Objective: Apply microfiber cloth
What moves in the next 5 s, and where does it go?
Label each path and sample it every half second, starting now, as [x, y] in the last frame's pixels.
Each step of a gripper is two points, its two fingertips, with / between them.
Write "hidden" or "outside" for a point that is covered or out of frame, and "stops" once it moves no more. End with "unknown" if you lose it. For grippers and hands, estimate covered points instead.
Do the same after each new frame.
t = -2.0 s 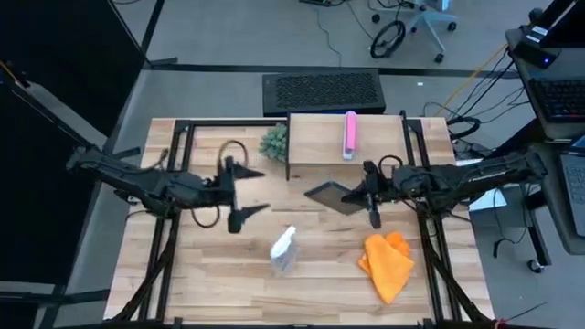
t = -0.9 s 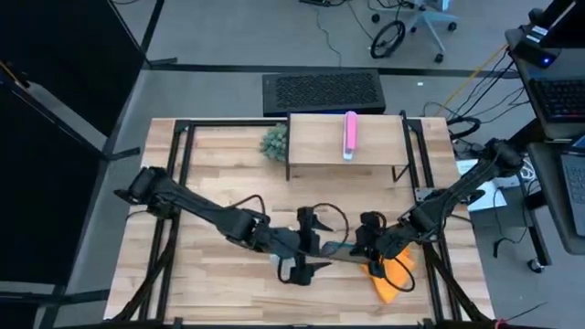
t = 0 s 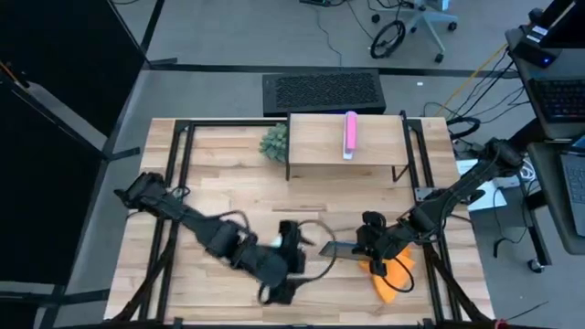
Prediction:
tablet with teal back: [347, 250] [348, 249] [346, 246] [345, 246] [342, 247] [342, 247] [345, 258] [346, 267] stops
clear spray bottle: [282, 250] [282, 250] [282, 249] [269, 232] [260, 218] stops
left gripper: [316, 245]/[310, 280] [285, 281]/[289, 318] [313, 282]/[320, 313] [289, 252]/[305, 272] [301, 245]/[311, 268] [308, 243]/[318, 270] [312, 262]/[320, 289] [322, 271]/[328, 299] [331, 265]/[335, 295] [333, 263]/[336, 286] [334, 262]/[335, 277]
right gripper: [352, 247]/[351, 252] [352, 246]/[351, 251] [350, 244]/[349, 250] [350, 243]/[348, 249] [346, 245]/[344, 250] [345, 245]/[344, 250] [348, 254]/[346, 260] [349, 263]/[347, 269] [349, 265]/[347, 271] [352, 262]/[351, 270] [355, 257]/[356, 269]

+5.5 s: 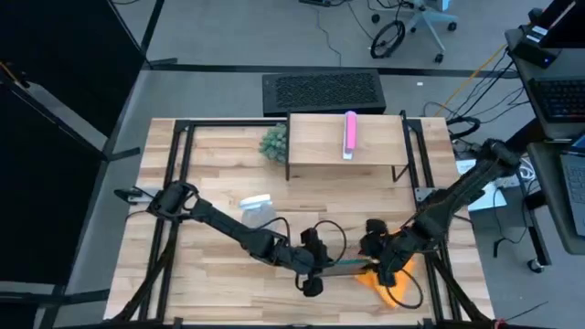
tablet with teal back: [346, 268] [346, 258] [346, 252] [341, 253] [341, 254] [338, 253] [338, 255] stops
orange microfiber cloth: [386, 269] [383, 266] [390, 276] [385, 278] [373, 278] [340, 273] [344, 267] [346, 266] [339, 269] [339, 271] [349, 270]
left gripper: [335, 261]/[335, 268] [337, 252]/[338, 259] [338, 247]/[339, 254] [337, 250]/[338, 255] [335, 253]/[336, 259] [330, 257]/[330, 263] stops
right gripper: [358, 253]/[360, 269] [375, 246]/[381, 269] [388, 258]/[391, 268] [386, 266]/[388, 272] [374, 269]/[375, 275] [342, 262]/[343, 268] [345, 258]/[346, 264] [345, 257]/[346, 263] [334, 261]/[335, 266] [335, 263]/[336, 269] [348, 263]/[349, 268]

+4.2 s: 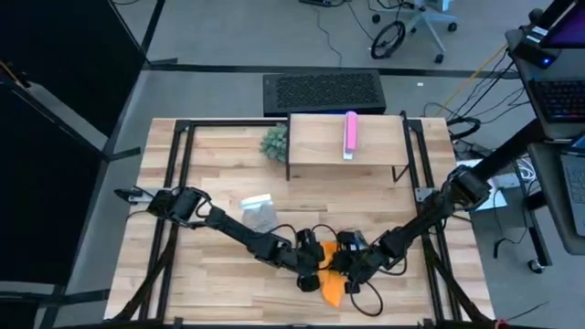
orange microfiber cloth: [334, 271] [343, 271] [353, 270] [363, 269] [355, 251] [352, 273] [361, 291] [364, 295] [350, 285] [357, 279] [371, 268]
left gripper: [331, 260]/[331, 266] [331, 259]/[330, 264] [330, 257]/[329, 262] [330, 255]/[328, 260] [331, 264]/[331, 270] [339, 254]/[338, 260] stops
right gripper: [327, 263]/[328, 269] [340, 263]/[341, 268] [353, 263]/[354, 268] [367, 262]/[367, 268] [356, 247]/[357, 253] [348, 266]/[349, 271] [355, 285]/[356, 291] [363, 286]/[365, 292] [353, 275]/[354, 280] [361, 270]/[362, 276] [376, 258]/[377, 264]

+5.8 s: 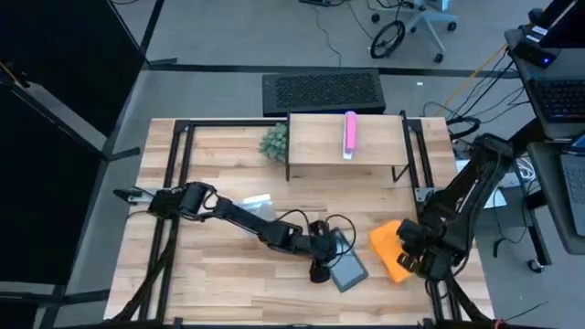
tablet with teal back: [342, 260] [341, 260] [341, 260] [347, 259] [349, 254] [346, 248] [346, 247] [343, 264] [342, 266] [342, 269] [338, 264]
left gripper: [340, 251]/[339, 257] [335, 259]/[335, 264] [333, 265]/[332, 271] [336, 264]/[335, 270] [339, 254]/[339, 260] [338, 250]/[338, 260] [319, 254]/[321, 264] [302, 260]/[303, 267] [313, 267]/[313, 274] [324, 275]/[323, 281] [330, 275]/[328, 280]
right gripper: [399, 239]/[400, 246] [380, 235]/[378, 245] [363, 232]/[357, 244] [352, 240]/[349, 250] [348, 242]/[346, 251] [348, 242]/[346, 249] [348, 245]/[348, 251] [344, 255]/[346, 260] [342, 260]/[344, 265] [341, 265]/[342, 270] [342, 269]/[342, 276]

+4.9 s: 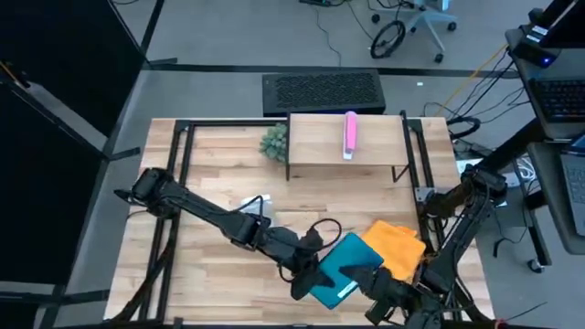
tablet with teal back: [342, 271] [323, 236] [290, 199] [254, 185] [238, 186] [252, 210] [264, 225] [269, 226] [273, 223] [277, 220] [278, 221]
clear spray bottle: [259, 216] [259, 216] [259, 216] [259, 216] [259, 216] [265, 226] [286, 260] [291, 267] stops
left gripper: [334, 281]/[332, 287] [314, 248]/[314, 254] [282, 212]/[283, 218] [245, 197]/[249, 202] [229, 198]/[233, 202] [244, 220]/[248, 224] [255, 235]/[259, 240] [260, 236]/[264, 240] [263, 233]/[268, 237] [267, 229]/[271, 234] [267, 230]/[271, 235]
right gripper: [340, 269]/[341, 274] [348, 268]/[346, 282] [349, 262]/[345, 281] [330, 246]/[325, 263] [311, 232]/[306, 247] [294, 215]/[289, 229] [306, 214]/[302, 229] [309, 220]/[308, 241] [310, 229]/[312, 255] [311, 237]/[316, 270] [303, 237]/[306, 268]

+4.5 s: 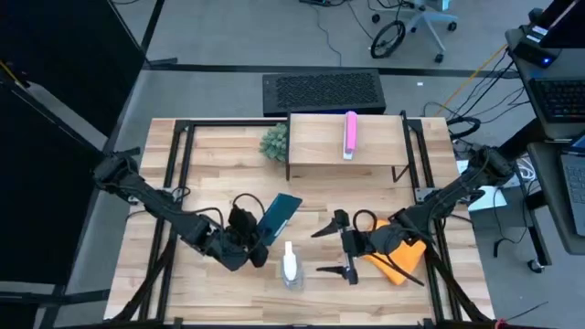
tablet with teal back: [277, 220] [278, 221] [278, 221] [278, 221] [278, 220] [277, 216] [273, 211] [262, 208] [258, 211] stops
clear spray bottle: [292, 269] [292, 269] [291, 268] [290, 268] [290, 267] [289, 266] [291, 267] [299, 275] [302, 279] [298, 273] [283, 252]
left gripper: [267, 229]/[271, 234] [267, 230]/[271, 235] [268, 230]/[272, 234] [270, 229]/[273, 233] [270, 227]/[273, 231] [269, 223]/[272, 228] [265, 218]/[268, 223] [254, 216]/[256, 222] [249, 220]/[252, 225] stops
right gripper: [311, 237]/[316, 270] [303, 237]/[306, 268] [297, 239]/[298, 269] [291, 242]/[292, 273] [286, 245]/[288, 276] [287, 244]/[288, 275] [294, 242]/[295, 273] [325, 245]/[327, 275] [335, 275]/[337, 298] [322, 288]/[323, 302] [299, 269]/[299, 272]

